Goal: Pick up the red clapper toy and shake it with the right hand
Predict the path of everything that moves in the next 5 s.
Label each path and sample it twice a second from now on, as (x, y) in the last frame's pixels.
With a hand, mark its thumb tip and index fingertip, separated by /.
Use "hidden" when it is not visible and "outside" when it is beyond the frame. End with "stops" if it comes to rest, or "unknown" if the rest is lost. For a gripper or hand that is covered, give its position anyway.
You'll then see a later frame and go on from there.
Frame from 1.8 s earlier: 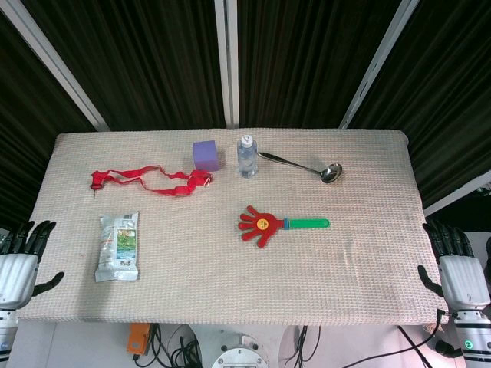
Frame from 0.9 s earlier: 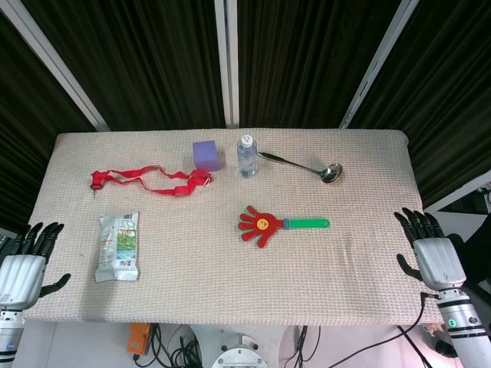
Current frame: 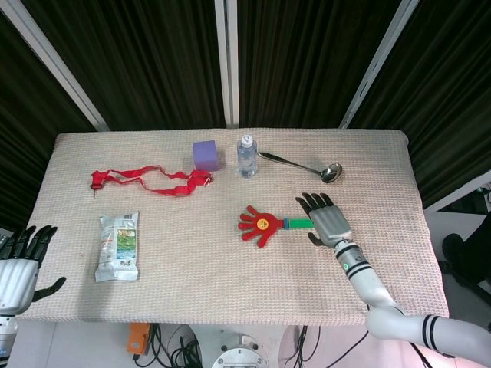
red hand-shaped clapper toy with green handle: (280, 225) (280, 225) (280, 225) (279, 226) (280, 226) (281, 223) (275, 217) (275, 207) (280, 194) (290, 175) (291, 204)
left robot hand: (64, 278)/(57, 227) (59, 279)/(50, 228) (54, 280)/(44, 228) (54, 280)/(43, 228) (54, 281)/(43, 229) (53, 282)/(42, 230) (55, 282)/(44, 230) stops
right robot hand: (309, 233)/(296, 198) (292, 233)/(281, 201) (280, 232)/(272, 209) (281, 231)/(274, 213) (282, 229)/(276, 215) (282, 227)/(277, 214) (276, 222)/(272, 210) (278, 214)/(276, 200) (285, 204)/(286, 188) (295, 192)/(298, 172) (292, 213)/(290, 198)

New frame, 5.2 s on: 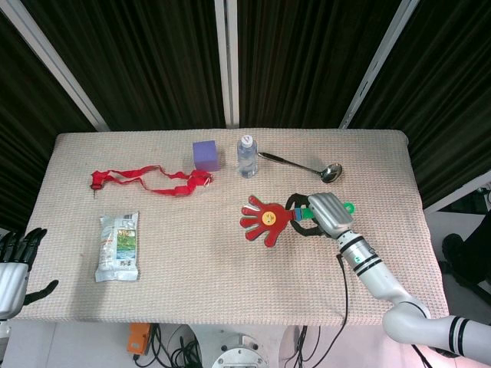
red hand-shaped clapper toy with green handle: (292, 216) (285, 213) (316, 166) (300, 181) (303, 205) (293, 195) (318, 159) (302, 186) (304, 202) (282, 212) (273, 228)
right robot hand: (291, 221)/(287, 209) (287, 218)/(282, 203) (310, 197)/(311, 179) (305, 201)/(303, 178) (301, 209)/(295, 196) (295, 202)/(291, 186) (316, 189)/(319, 163) (308, 197)/(305, 177) (302, 206)/(297, 192) (282, 219)/(280, 205) (273, 232)/(269, 213)

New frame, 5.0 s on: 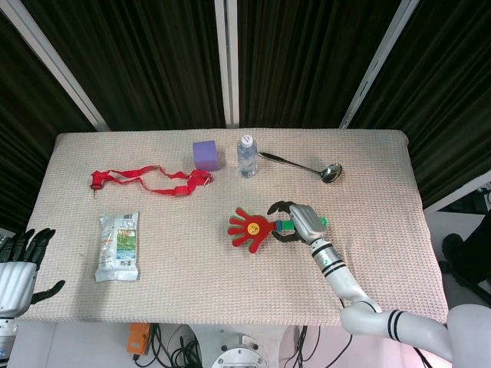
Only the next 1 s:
right robot hand: (273, 232)/(269, 213) (309, 232)/(308, 188) (398, 267)/(411, 220)

